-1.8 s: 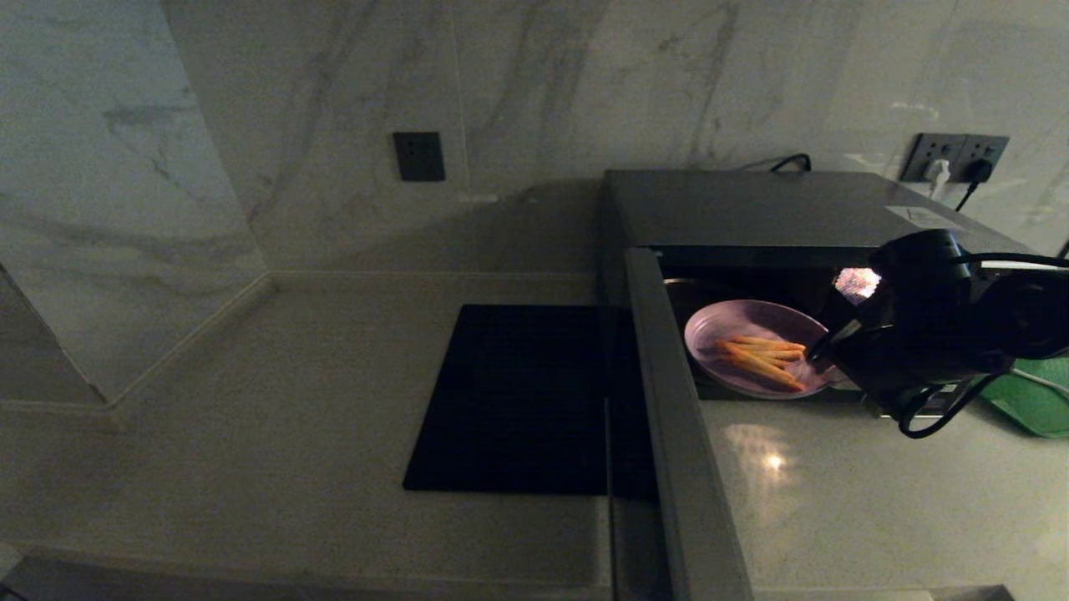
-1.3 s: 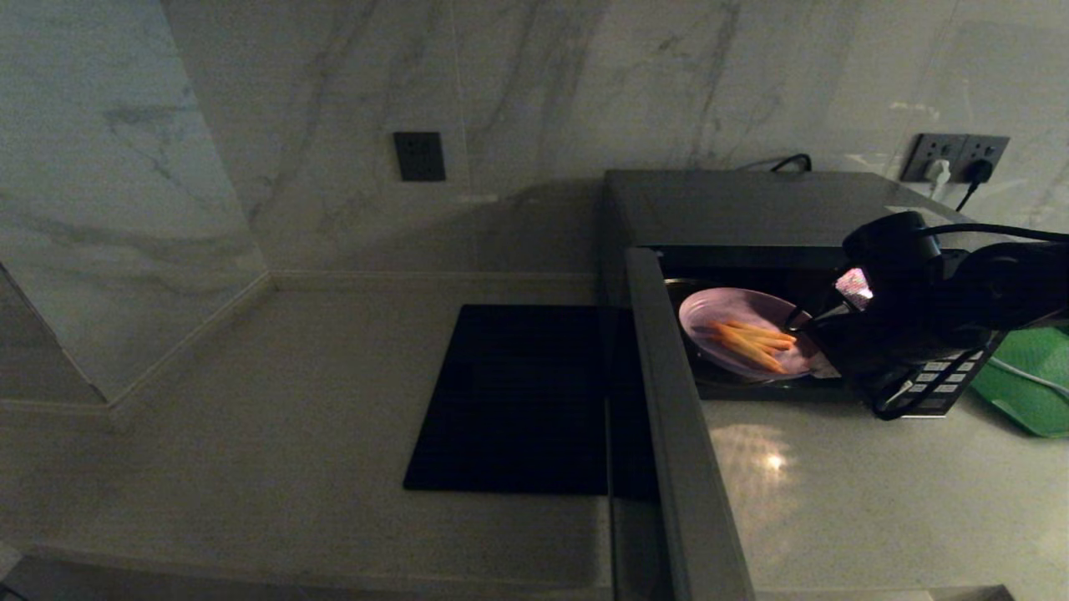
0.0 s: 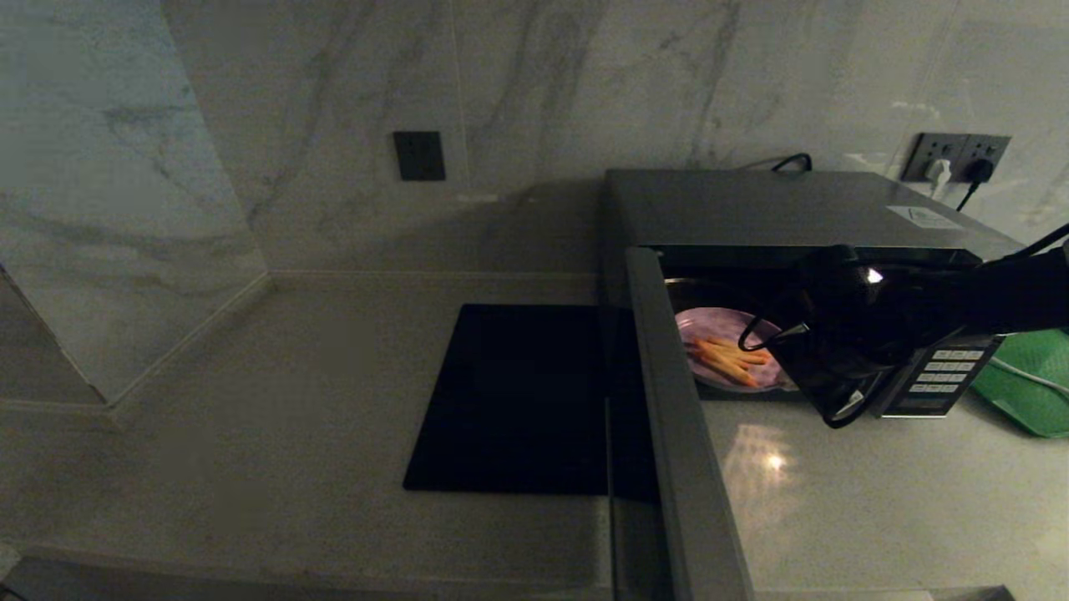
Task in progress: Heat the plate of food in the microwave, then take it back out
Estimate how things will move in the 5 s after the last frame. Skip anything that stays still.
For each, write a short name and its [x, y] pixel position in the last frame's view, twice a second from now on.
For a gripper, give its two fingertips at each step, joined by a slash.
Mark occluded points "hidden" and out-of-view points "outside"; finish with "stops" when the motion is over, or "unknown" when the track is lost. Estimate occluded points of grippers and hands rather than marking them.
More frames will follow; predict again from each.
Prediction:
robot's right gripper: [764, 386]/[765, 387] [760, 383]/[766, 390] [747, 364]/[779, 401] [787, 372]/[835, 423] [910, 425]/[962, 467] [1067, 433]/outside outside outside [885, 343]/[888, 344] [691, 421]/[694, 420] [615, 470]/[619, 469]

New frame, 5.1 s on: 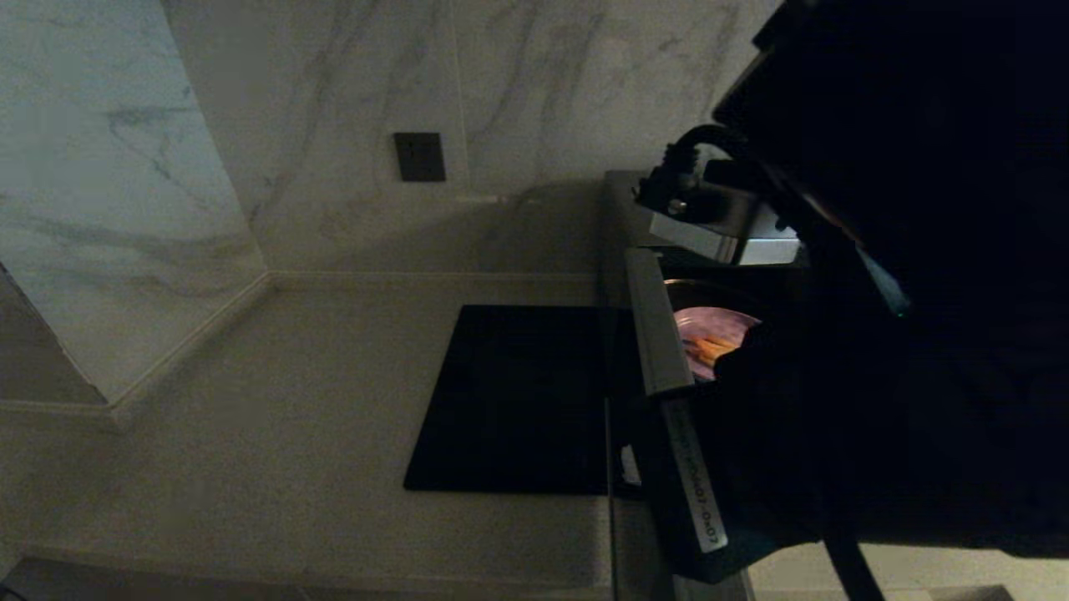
glass microwave door: [668, 454] [668, 454] [676, 455] [694, 457] [755, 461] [808, 445] [818, 413] [818, 376] [811, 356] [802, 346] [802, 346]
robot's right gripper: [612, 473]/[616, 472] [601, 490]/[604, 489] [614, 500]/[618, 499] [642, 469]/[646, 468] [710, 424]/[713, 424] [764, 397]/[767, 397] [837, 368]/[840, 368] [878, 339]/[881, 339] [879, 319]/[882, 320] [905, 299]/[908, 300] [904, 301]/[906, 302]

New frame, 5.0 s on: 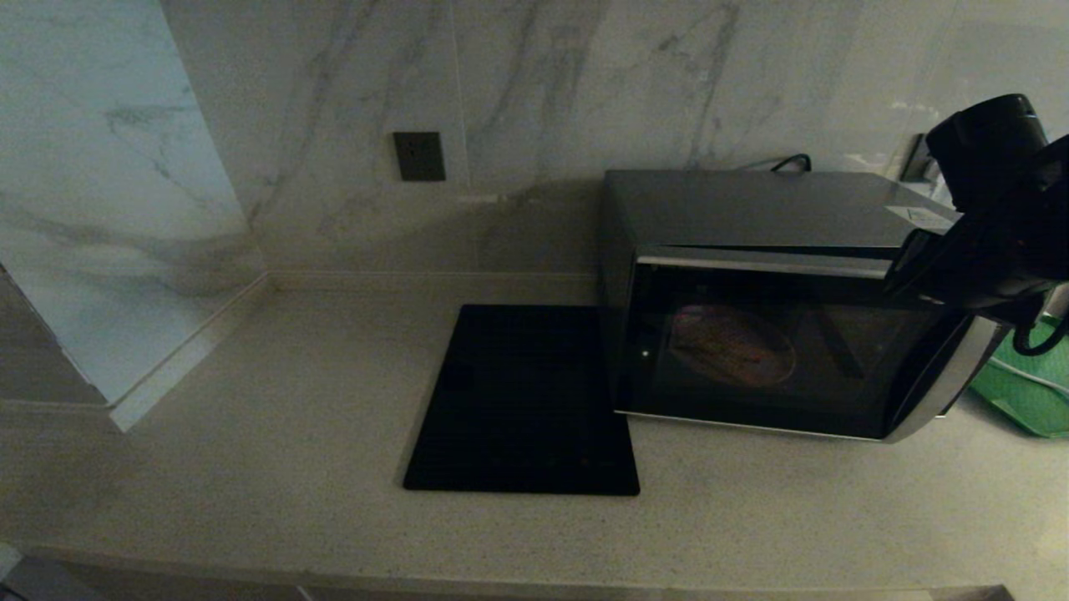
robot's right gripper: [904, 301]/[906, 302] [889, 296]/[891, 297] [888, 289]/[890, 290] [885, 290]/[887, 291] [883, 288]/[886, 289] [886, 294]/[888, 295] [943, 292]/[945, 294] outside outside [1016, 431]/[1016, 433] [964, 428]/[965, 430]

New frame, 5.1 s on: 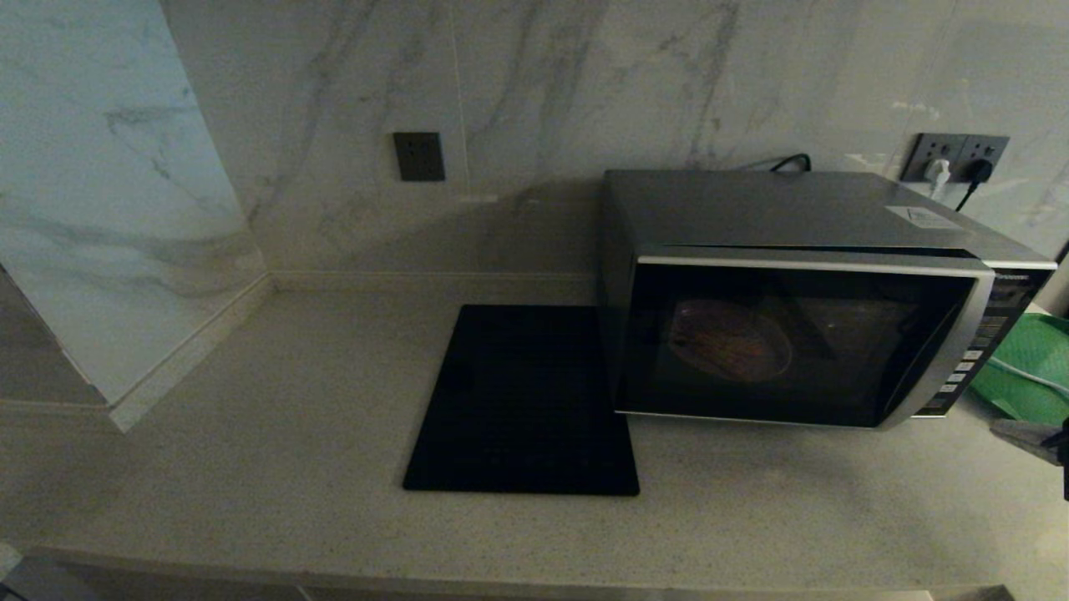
robot's right gripper: [958, 430]/[959, 431] [921, 427]/[922, 429] [913, 425]/[914, 426] [908, 416]/[908, 417] [904, 406]/[904, 407] [895, 404]/[896, 406] [898, 408]/[899, 409] [1047, 425]/[1047, 427] outside outside outside

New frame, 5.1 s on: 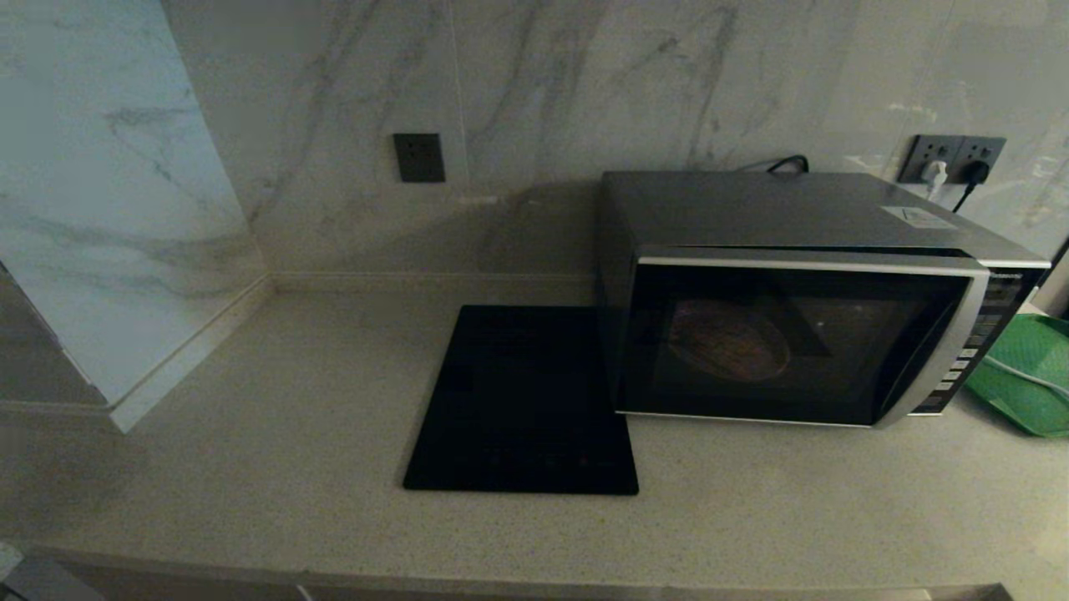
robot's right gripper: outside outside [871, 268]/[874, 268] [716, 292]/[718, 291] [643, 296]/[646, 295] [638, 304]/[640, 304] [652, 314]/[654, 313] [644, 311]/[647, 311] [638, 295]/[640, 294] [635, 293]/[637, 293] [636, 285]/[639, 285]

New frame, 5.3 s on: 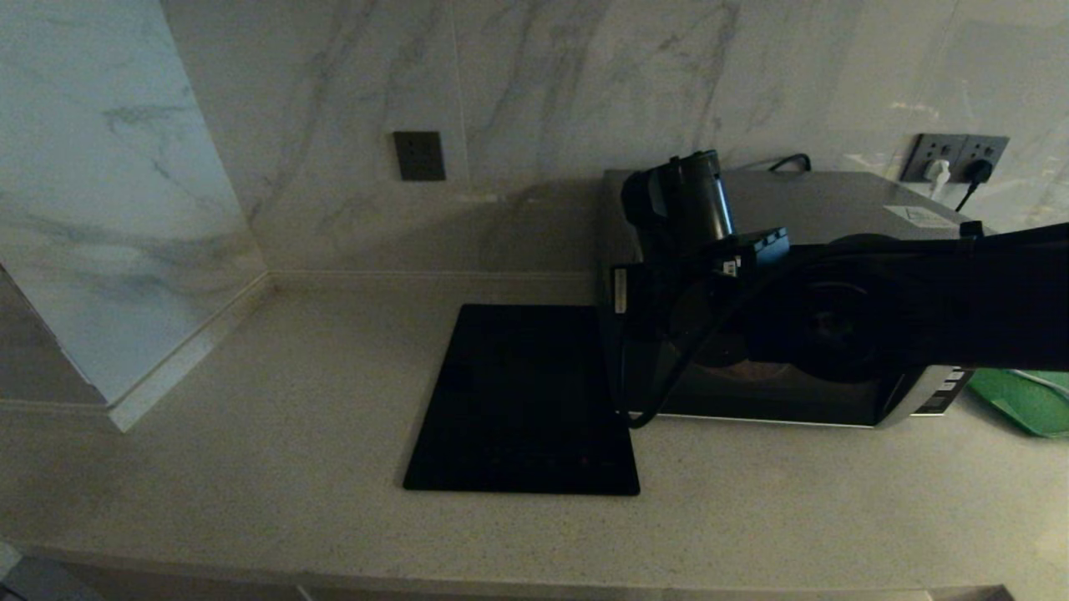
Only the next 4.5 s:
robot's right gripper: [635, 283]/[637, 282] [632, 282]/[634, 282] [637, 283]/[639, 283] [640, 282]/[642, 282] [640, 282]/[642, 282] [694, 252]/[697, 251] [916, 227]/[920, 227] outside outside outside

